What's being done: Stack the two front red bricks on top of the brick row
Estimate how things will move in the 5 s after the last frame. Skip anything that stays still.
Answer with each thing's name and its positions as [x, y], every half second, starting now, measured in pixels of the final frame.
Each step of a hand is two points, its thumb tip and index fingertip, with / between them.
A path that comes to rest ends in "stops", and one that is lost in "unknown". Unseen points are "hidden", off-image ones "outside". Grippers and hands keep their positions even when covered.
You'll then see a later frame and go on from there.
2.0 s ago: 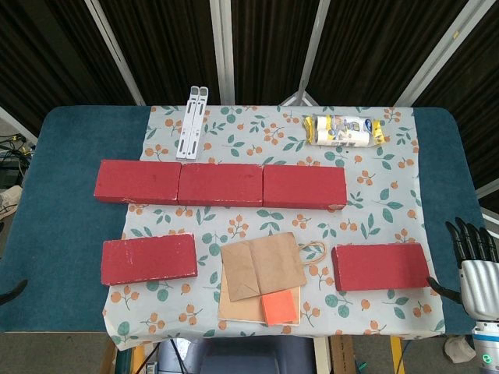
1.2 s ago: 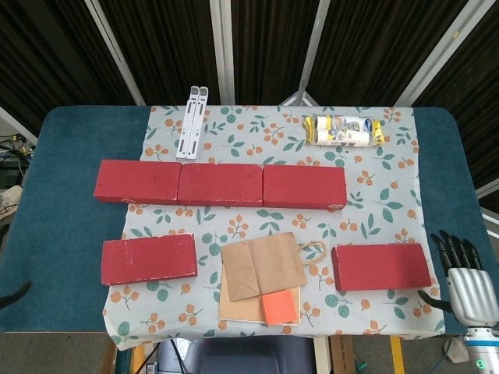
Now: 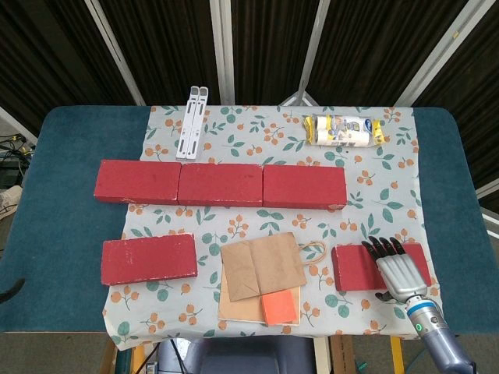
red brick: [381, 266] [381, 266] [381, 266] [380, 269] [384, 263] [391, 223] [333, 183] [298, 173] [286, 170] [282, 175] [274, 178]
left robot hand: [23, 279]/[0, 222] [26, 280]/[0, 223] [26, 279]/[0, 222] [24, 278]/[0, 221] [24, 278]/[0, 221] [30, 273]/[0, 217] [33, 267]/[12, 212] [30, 267]/[9, 212] [28, 267]/[5, 211] stops
right robot hand: [376, 295]/[363, 242] [378, 291]/[363, 239] [374, 292]/[358, 241] [372, 292]/[355, 241] [374, 288]/[359, 240] [380, 249]/[367, 196] [320, 206]/[305, 154] [281, 191]/[276, 143] [270, 190]/[264, 141] [265, 194]/[260, 146] [257, 196]/[251, 152]

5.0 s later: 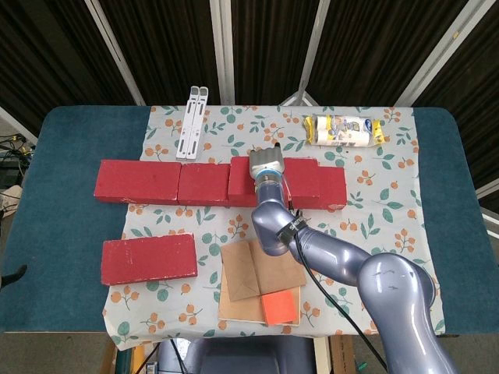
left robot hand: [26, 266]/[2, 211] [19, 266]/[0, 212] [16, 266]/[0, 212] [15, 266]/[0, 212] [16, 266]/[0, 212] [18, 266]/[0, 212] [19, 265]/[0, 212] [35, 267]/[16, 211] [64, 275]/[55, 219] [96, 279]/[95, 224] [125, 281]/[129, 226]
right robot hand: [257, 196]/[251, 152] [249, 196]/[245, 153] [252, 197]/[247, 152] [254, 197]/[250, 151] [254, 198]/[250, 151] [256, 198]/[251, 150] [258, 195]/[250, 149] [319, 180]/[317, 120] [409, 220]/[428, 158] [437, 271]/[461, 211] [431, 295]/[451, 236]

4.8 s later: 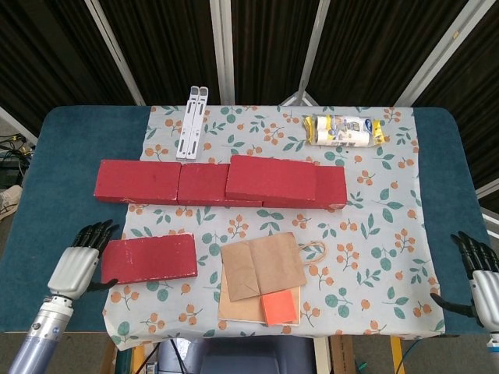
red brick: [149, 259] [149, 259] [149, 259] [148, 258] [147, 244] [153, 200] [160, 162] [167, 164] [170, 170] [175, 172] [179, 174]
left robot hand: [116, 280]/[119, 225] [138, 281]/[145, 228] [145, 283]/[153, 231] [145, 282]/[154, 230] [144, 268]/[152, 220] [149, 223]/[160, 175] [156, 183]/[171, 137] [162, 183]/[178, 139] [165, 188]/[180, 146] [169, 191]/[185, 148] [174, 192]/[188, 150]
right robot hand: [431, 295]/[451, 235] [431, 295]/[451, 237] [434, 296]/[455, 238] [434, 297]/[455, 238] [437, 305]/[457, 246] [439, 301]/[461, 244] [441, 296]/[465, 241] stops

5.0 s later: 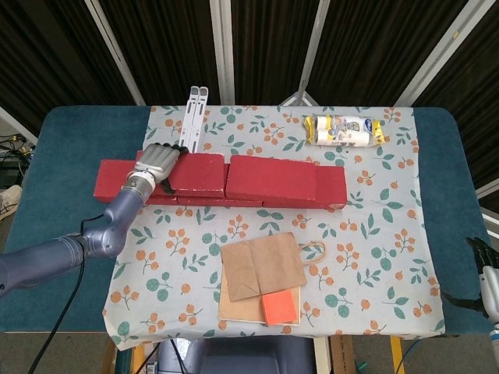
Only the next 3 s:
left robot hand: [174, 192]/[188, 150] [178, 192]/[191, 150] [178, 193]/[191, 151] [178, 193]/[191, 152] [178, 194]/[192, 152] [177, 195]/[192, 151] [181, 191]/[196, 141]

